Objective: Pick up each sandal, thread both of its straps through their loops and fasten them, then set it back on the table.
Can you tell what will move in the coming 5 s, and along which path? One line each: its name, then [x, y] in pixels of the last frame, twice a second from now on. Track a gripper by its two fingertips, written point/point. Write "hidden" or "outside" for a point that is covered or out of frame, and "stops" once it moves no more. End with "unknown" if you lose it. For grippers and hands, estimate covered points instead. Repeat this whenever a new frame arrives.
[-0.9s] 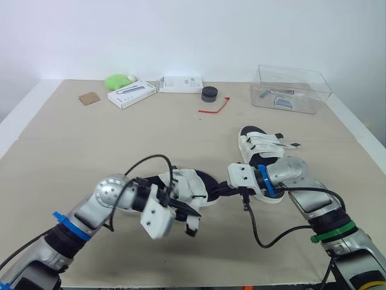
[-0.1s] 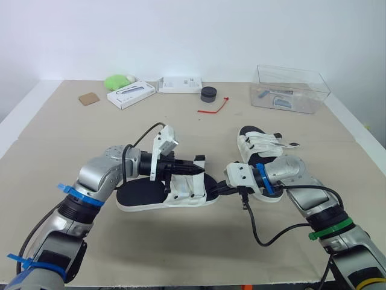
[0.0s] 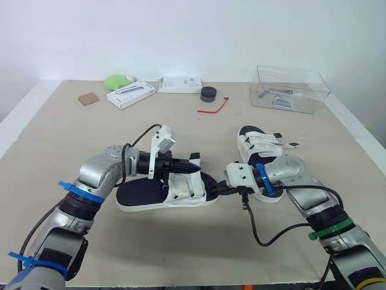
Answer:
white sandal with black insole: [168, 190] [168, 190] [168, 190] [166, 190] [166, 190] [168, 190] [169, 190] [168, 190] [164, 174] [159, 154] [139, 137]
left gripper: [201, 167]/[200, 170] [197, 170]/[195, 173] [175, 146]/[184, 161] [198, 138]/[205, 155] [192, 166]/[191, 169] [177, 129]/[176, 131] [157, 152]/[158, 178] [169, 163]/[164, 194] [168, 152]/[166, 174] [162, 138]/[164, 149] [140, 120]/[145, 125]
right gripper: [207, 190]/[208, 194] [207, 190]/[208, 194] [206, 189]/[207, 193] [205, 187]/[206, 192] [205, 187]/[206, 192] [218, 176]/[219, 178] [253, 136]/[250, 152] [259, 150]/[258, 176] [255, 157]/[254, 187] [251, 157]/[249, 191] [246, 151]/[243, 183]

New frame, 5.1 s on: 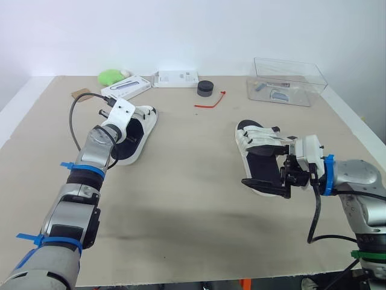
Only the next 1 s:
white sandal with black insole: [134, 134] [133, 139] [132, 143]
left gripper: [135, 116]/[140, 120] [134, 120]/[140, 125] [133, 124]/[140, 129]

